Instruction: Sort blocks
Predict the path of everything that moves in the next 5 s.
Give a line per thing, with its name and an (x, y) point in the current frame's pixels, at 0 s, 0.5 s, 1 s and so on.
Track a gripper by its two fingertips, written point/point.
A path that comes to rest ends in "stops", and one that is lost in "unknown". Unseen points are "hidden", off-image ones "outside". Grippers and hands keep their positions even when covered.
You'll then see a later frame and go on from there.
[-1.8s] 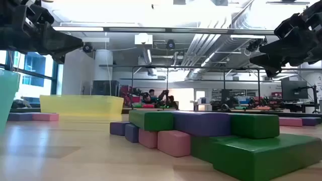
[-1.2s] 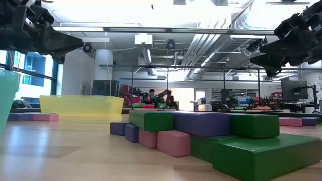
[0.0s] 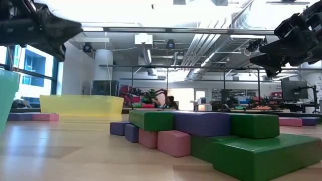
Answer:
robot's left gripper: (84, 29)/(83, 26) (87, 10)/(86, 9) (111, 13)/(111, 13) (133, 51)/(133, 51) (137, 84)/(143, 84) (142, 108)/(149, 109) (130, 113)/(137, 114) (111, 106)/(117, 108) (114, 108)/(119, 109) (114, 117)/(120, 119) (116, 120)/(122, 122)

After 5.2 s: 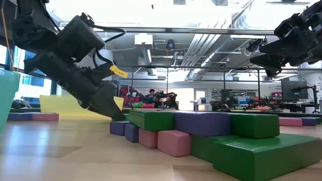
green block: (123, 118) (125, 67) (102, 79) hidden hidden hidden hidden hidden hidden hidden hidden
pink block: (44, 117) (44, 117) (44, 117) (44, 117) (44, 117) (44, 117) (44, 117) (44, 117) (44, 117) (44, 117) (56, 105)
robot's left gripper: (118, 119)/(121, 121) (120, 64)/(123, 64) (94, 75)/(97, 76) (87, 98)/(90, 100) (90, 99)/(96, 102) (99, 79)/(104, 80) (110, 48)/(107, 48) (59, 89)/(47, 93) (61, 111)/(50, 114) (54, 123)/(41, 127) (67, 108)/(63, 109)

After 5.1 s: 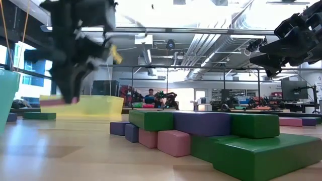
purple block: (121, 128) (121, 128) (121, 128) (121, 128) (121, 128) (121, 128) (121, 128) (121, 128) (121, 128) (123, 124) (108, 121)
robot's left gripper: (78, 100)/(74, 100) (94, 9)/(90, 2) outside outside outside (132, 72)/(142, 62) (140, 115)/(153, 113) (129, 119)/(143, 118) (138, 122)/(154, 120) (137, 130)/(150, 128) (129, 132)/(131, 132)

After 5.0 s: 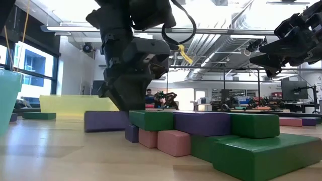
purple block: (108, 121) (162, 58) (284, 7) hidden hidden hidden hidden hidden hidden hidden hidden
robot's left gripper: (129, 132)/(131, 132) (195, 36)/(196, 34) outside outside outside outside outside outside (141, 12)/(140, 1) (137, 15)/(138, 5) (137, 18)/(138, 9)
robot's right gripper: (258, 52)/(250, 61) (258, 52)/(250, 61) (258, 54)/(250, 63) (258, 54)/(250, 63) (258, 54)/(250, 63) (258, 56)/(250, 65) (258, 56)/(250, 65) (255, 49)/(249, 61) (252, 32)/(245, 46) (259, 84)/(257, 88) (305, 108)/(298, 106)

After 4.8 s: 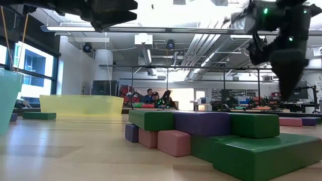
green block: (313, 120) (313, 120) (313, 120) (313, 120) (277, 89) (232, 51) (198, 28) (188, 28) (187, 29) hidden hidden
robot's left gripper: (137, 16)/(138, 7) (137, 18)/(138, 9) (137, 18)/(138, 9) (137, 19)/(137, 10) (137, 19)/(137, 10) (145, 22)/(147, 17) (179, 25)/(183, 19) (192, 40)/(197, 35) (194, 42)/(196, 40) (149, 57)/(151, 57) (98, 80)/(100, 80)
robot's right gripper: (286, 101)/(287, 101) outside/(311, 113) (319, 121)/(300, 117) outside/(313, 123) (285, 106)/(280, 104) (209, 41)/(209, 41) (203, 17)/(202, 19) (190, 15)/(189, 17) (191, 23)/(190, 25) (190, 31)/(191, 38) (191, 28)/(191, 38)

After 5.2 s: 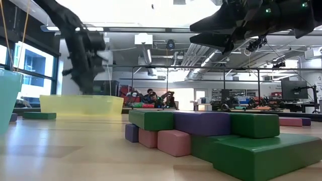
robot's left gripper: (87, 94)/(89, 94) (77, 107)/(82, 108) (87, 91)/(93, 91) (121, 61)/(125, 58) (141, 31)/(141, 22) (135, 24)/(135, 14) stops
robot's right gripper: (192, 29)/(191, 39) (192, 30)/(191, 40) (201, 46)/(202, 54) (228, 80)/(233, 82) (236, 92)/(243, 94) (233, 102)/(239, 101) (236, 109)/(240, 107) (241, 114)/(243, 111) (242, 112)/(242, 112) (246, 113)/(247, 112) (251, 113)/(253, 112)

